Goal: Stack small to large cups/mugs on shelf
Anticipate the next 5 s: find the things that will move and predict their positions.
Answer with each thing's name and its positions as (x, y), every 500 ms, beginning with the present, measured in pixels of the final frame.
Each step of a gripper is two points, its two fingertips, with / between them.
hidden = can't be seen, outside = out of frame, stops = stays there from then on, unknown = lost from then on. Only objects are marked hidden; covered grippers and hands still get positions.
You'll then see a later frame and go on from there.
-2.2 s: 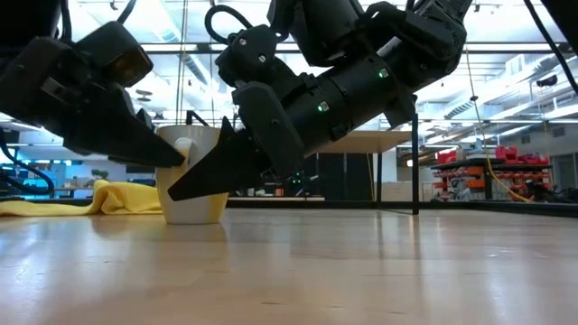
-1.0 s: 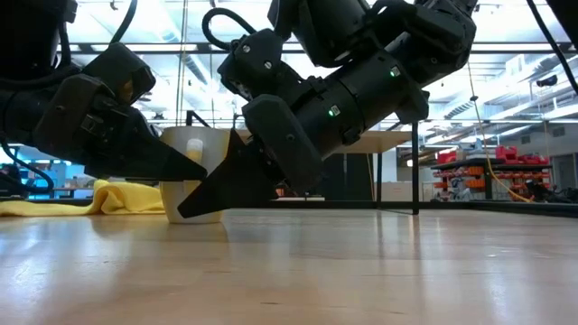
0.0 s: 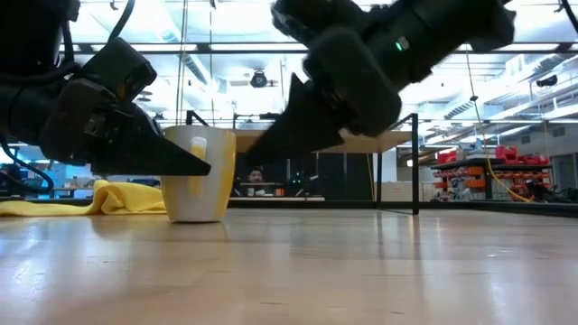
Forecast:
yellow and white striped mug: (198, 173) (203, 172) (209, 172) (224, 169) (237, 125) (258, 99) (279, 73) (292, 62) (302, 79) (315, 97) (310, 106)
robot's left gripper: (203, 174)/(201, 174) (201, 170)/(199, 170) (212, 168)/(211, 168) (229, 160)/(228, 161) (244, 116)/(243, 116) (269, 74)/(268, 73) (295, 37)/(294, 36) (296, 45)/(295, 44) (307, 66)/(307, 65) (319, 95)/(319, 94) (318, 97)/(318, 96)
robot's right gripper: (247, 165)/(248, 164) (291, 196)/(292, 195) (288, 191)/(289, 190) (288, 191)/(289, 190) (289, 192)/(290, 191) (310, 182)/(310, 182) (349, 169)/(349, 169) (373, 197)/(373, 197) (368, 191)/(368, 190) stops

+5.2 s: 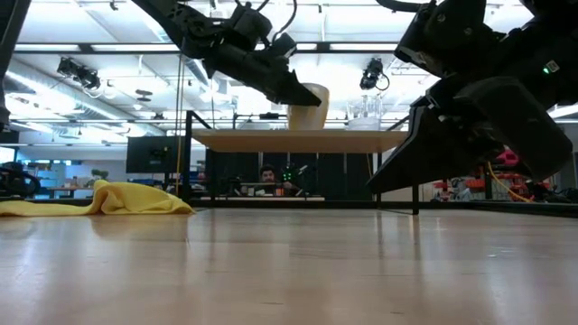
robot's left gripper: (319, 99)/(320, 99) (319, 100)/(319, 99) (312, 111)/(314, 109) (313, 111)/(314, 109) (313, 109)/(315, 107) (314, 108)/(316, 106) (311, 102)/(313, 98) (305, 107)/(308, 104) (281, 89)/(283, 84) (192, 19)/(191, 8) (91, 7)/outside
robot's right gripper: (372, 190)/(372, 190) (374, 192)/(374, 191) (374, 192)/(374, 191) (374, 191)/(374, 191) (374, 191)/(374, 191) (374, 192)/(374, 191) (374, 192)/(374, 191) (374, 192)/(374, 191) (375, 193)/(375, 192) (372, 177)/(372, 176) (404, 116)/(403, 116)

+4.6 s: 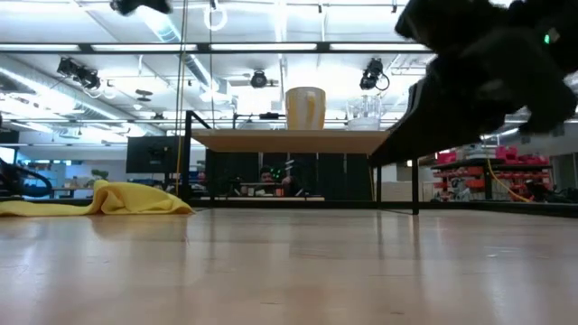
pink translucent tumbler: hidden hidden hidden hidden hidden hidden (14, 140) (64, 122) (67, 161) (55, 182) (52, 185)
robot's left gripper: (169, 12)/(167, 1) (72, 11)/(68, 4) outside outside outside outside outside outside (21, 105)/(20, 104) outside outside
robot's right gripper: (371, 166)/(371, 166) (416, 110)/(415, 110) (433, 104)/(431, 105) (440, 84)/(437, 86) (337, 79)/(334, 82) outside/(15, 3) outside outside (7, 114)/(7, 115) (33, 122)/(33, 122) (50, 132)/(60, 138)

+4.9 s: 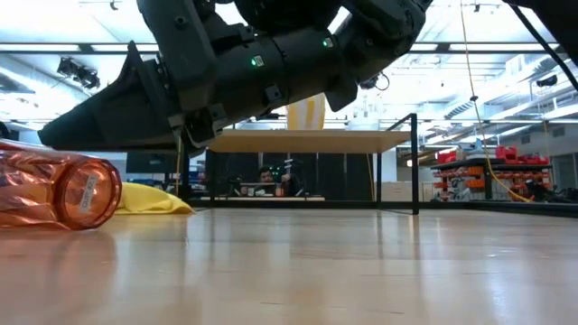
pink translucent tumbler: (52, 185) (52, 185) (54, 185) (63, 184) (70, 183) (70, 182) (75, 181) (83, 175) (96, 179) stops
robot's left gripper: outside outside outside outside outside outside outside (8, 150)/(9, 150) (20, 135)/(21, 133) (18, 133)/(19, 131) (1, 143)/outside
robot's right gripper: (51, 135)/(59, 139) (48, 63)/(58, 72) (82, 95)/(86, 99) (95, 117)/(97, 118) (130, 166)/(130, 166) (122, 155)/(122, 156) (158, 137)/(159, 138) (175, 167)/(176, 167) (181, 176)/(181, 176) (185, 181)/(185, 181) (190, 183)/(190, 183)

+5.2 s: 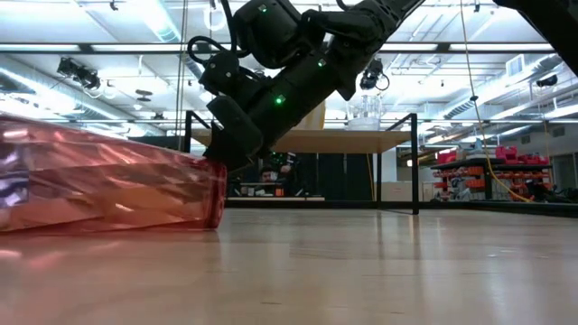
pink translucent tumbler: (99, 178) (101, 179) (101, 180) (101, 180) (103, 180) (103, 177) (126, 145) (149, 113) (161, 84) (157, 58) (124, 65)
robot's left gripper: (13, 153)/(9, 155) (25, 158)/(21, 162) (43, 156)/(35, 164) (46, 156)/(39, 164) (52, 153)/(46, 160) (56, 168)/(49, 174) (59, 165)/(59, 165) (89, 114)/(88, 114) (103, 58)/(103, 58) (92, 11)/(92, 10) (74, 31)/(74, 31)
robot's right gripper: (190, 182)/(190, 182) (190, 182)/(190, 182) (194, 127)/(194, 128) (279, 55)/(279, 55) (240, 116)/(240, 116) (222, 152)/(222, 153) (223, 155)/(223, 155) (222, 156)/(223, 156) (223, 152)/(223, 152) (233, 95)/(233, 95) (243, 114)/(243, 115)

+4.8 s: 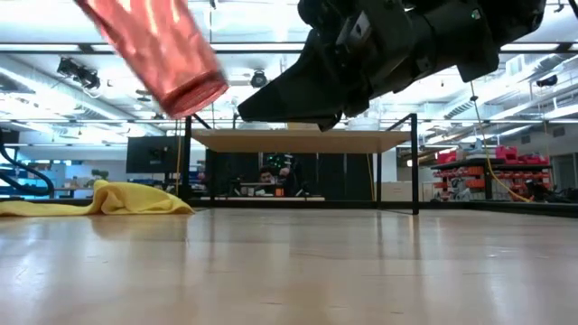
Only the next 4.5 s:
pink translucent tumbler: (155, 43) (77, 97) (103, 115) (124, 122) (124, 126) (208, 81) (257, 60) (253, 72) (249, 79) (248, 79)
robot's left gripper: outside (67, 56)/(67, 55) (93, 73)/(93, 73) (109, 79)/(110, 79) (112, 84)/(113, 84) (175, 37)/(175, 37) (233, 36)/(234, 36) (226, 54)/(226, 53) (223, 58)/(223, 58) (222, 59)/(222, 59)
robot's right gripper: (242, 116)/(242, 116) (243, 115)/(244, 116) (246, 122)/(247, 122) (246, 121)/(246, 122) (246, 120)/(246, 121) (254, 137)/(254, 137) (272, 130)/(272, 131) (283, 99)/(283, 99) (274, 91)/(274, 91) outside

